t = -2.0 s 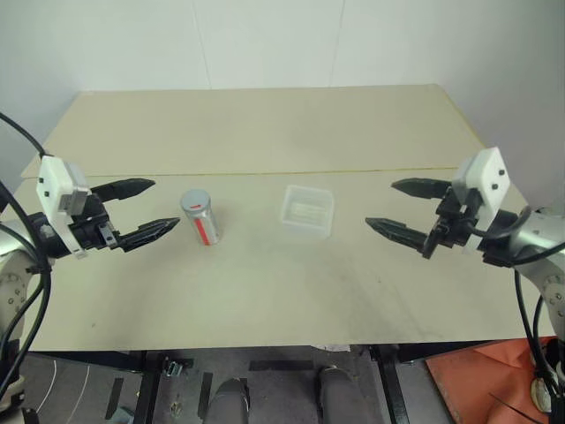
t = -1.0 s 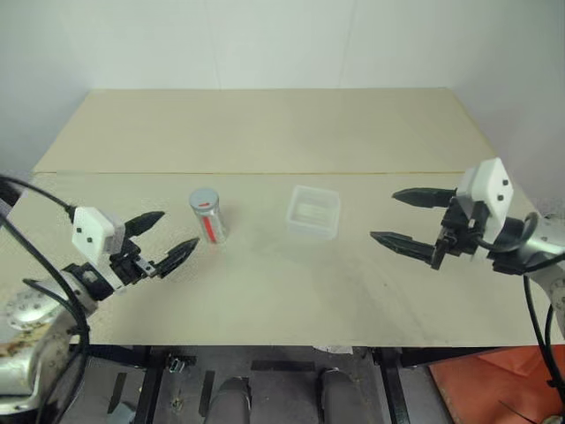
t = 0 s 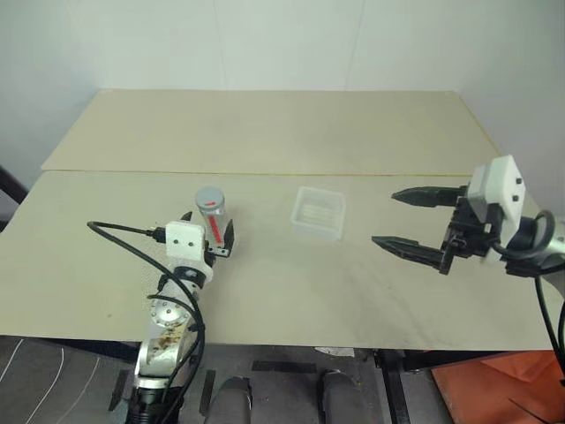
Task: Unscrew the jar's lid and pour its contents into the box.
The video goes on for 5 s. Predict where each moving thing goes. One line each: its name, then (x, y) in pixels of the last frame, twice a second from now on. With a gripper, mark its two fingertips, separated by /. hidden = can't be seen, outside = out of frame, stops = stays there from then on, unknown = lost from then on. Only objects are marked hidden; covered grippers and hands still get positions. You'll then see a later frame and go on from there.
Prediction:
silver jar with red stripe: (215, 217) (215, 217) (215, 217) (214, 204) (240, 193) (276, 201) (280, 204) (281, 205) (278, 222) (279, 217) (283, 206)
grey lid with red mark: (210, 198) (212, 198) (212, 198) (210, 184) (236, 169) (275, 177) (279, 179) (280, 180) (278, 197) (279, 193) (281, 181)
left gripper: (192, 211)/(231, 219) (196, 204)/(236, 208) (200, 204)/(233, 206) (200, 188)/(226, 191) (238, 179)/(254, 196) (277, 183)/(286, 207) (282, 185)/(290, 210) (282, 186)/(290, 211) (281, 202)/(287, 231) (281, 198)/(288, 226) (284, 186)/(292, 212)
right gripper: (391, 196)/(371, 238) (397, 194)/(376, 237) (403, 196)/(381, 238) (401, 200)/(379, 243) (389, 171)/(367, 215) (309, 151)/(285, 193) (282, 154)/(260, 191) (275, 160)/(257, 185) (267, 177)/(264, 211) (269, 170)/(261, 207) (277, 153)/(255, 192)

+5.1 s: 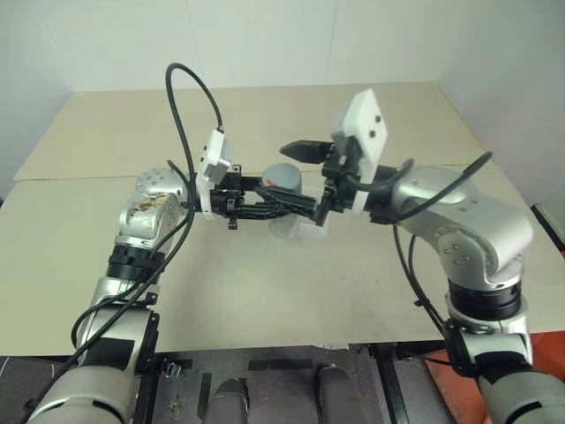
silver jar with red stripe: (283, 203) (278, 202) (259, 201) (269, 199) (277, 198) (271, 198) (260, 198) (265, 200) (274, 200) (269, 199) (264, 199)
grey lid with red mark: (282, 178) (276, 177) (256, 176) (267, 175) (275, 173) (268, 173) (257, 173) (264, 175) (272, 176) (267, 174) (261, 173)
left gripper: (284, 184)/(293, 209) (279, 183)/(287, 208) (260, 182)/(269, 208) (270, 181)/(280, 207) (278, 179)/(287, 205) (271, 179)/(280, 206) (260, 179)/(269, 206) (267, 181)/(275, 208) (275, 182)/(283, 209) (270, 182)/(279, 208) (265, 181)/(275, 207)
right gripper: (279, 150)/(254, 189) (286, 149)/(258, 181) (332, 136)/(303, 165) (307, 145)/(281, 181) (279, 144)/(254, 182) (291, 140)/(265, 175) (322, 134)/(295, 165) (304, 142)/(278, 173) (276, 148)/(250, 181) (279, 150)/(255, 184) (299, 150)/(276, 186)

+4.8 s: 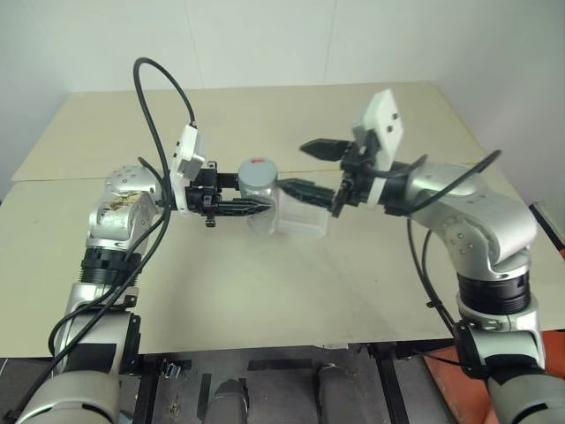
silver jar with red stripe: (260, 199) (269, 199) (273, 199) (270, 198) (268, 198) (266, 198) (269, 200) (269, 200) (269, 201) (261, 206) (246, 177)
grey lid with red mark: (258, 173) (267, 174) (271, 174) (268, 173) (266, 174) (263, 174) (267, 175) (267, 175) (267, 176) (310, 133) (373, 232)
left gripper: (261, 181)/(271, 207) (270, 181)/(280, 207) (274, 181)/(283, 207) (271, 181)/(280, 207) (269, 181)/(278, 207) (267, 181)/(275, 207) (270, 183)/(278, 209) (270, 183)/(279, 209) (270, 183)/(279, 209) (263, 190)/(271, 214) (246, 163)/(258, 183)
right gripper: (299, 148)/(275, 182) (299, 153)/(277, 191) (273, 143)/(247, 181) (271, 148)/(246, 184) (285, 154)/(261, 190) (298, 159)/(275, 197) (278, 148)/(254, 187) (264, 153)/(243, 188) (260, 157)/(245, 185) (305, 116)/(284, 138) (375, 220)/(353, 228)

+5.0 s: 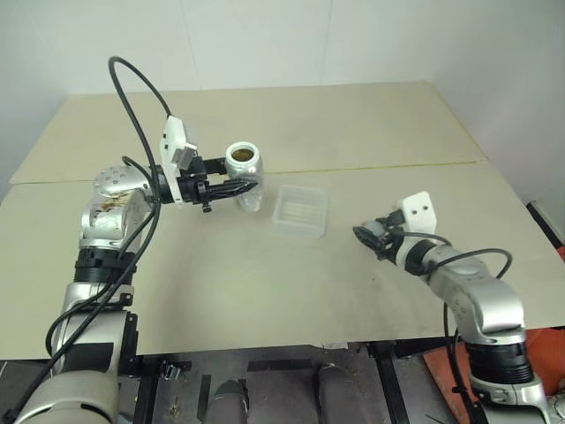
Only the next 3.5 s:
silver jar with red stripe: (246, 177) (248, 152) (297, 151) (305, 155) (264, 158) (239, 174) (235, 191) (235, 191)
grey lid with red mark: (373, 232) (374, 240) (382, 244) (384, 245) (380, 243) (377, 242) stops
left gripper: (246, 163)/(258, 183) (253, 134)/(260, 161) (304, 149)/(310, 160) (308, 158)/(318, 162) (258, 152)/(277, 162) (227, 163)/(251, 174) (212, 183)/(245, 199) (187, 196)/(211, 223)
right gripper: (375, 220)/(353, 228) (380, 197)/(352, 212) (367, 191)/(340, 208) (360, 188)/(335, 207) (365, 190)/(340, 211) (368, 191)/(343, 215) (368, 195)/(344, 221) (373, 208)/(350, 234)

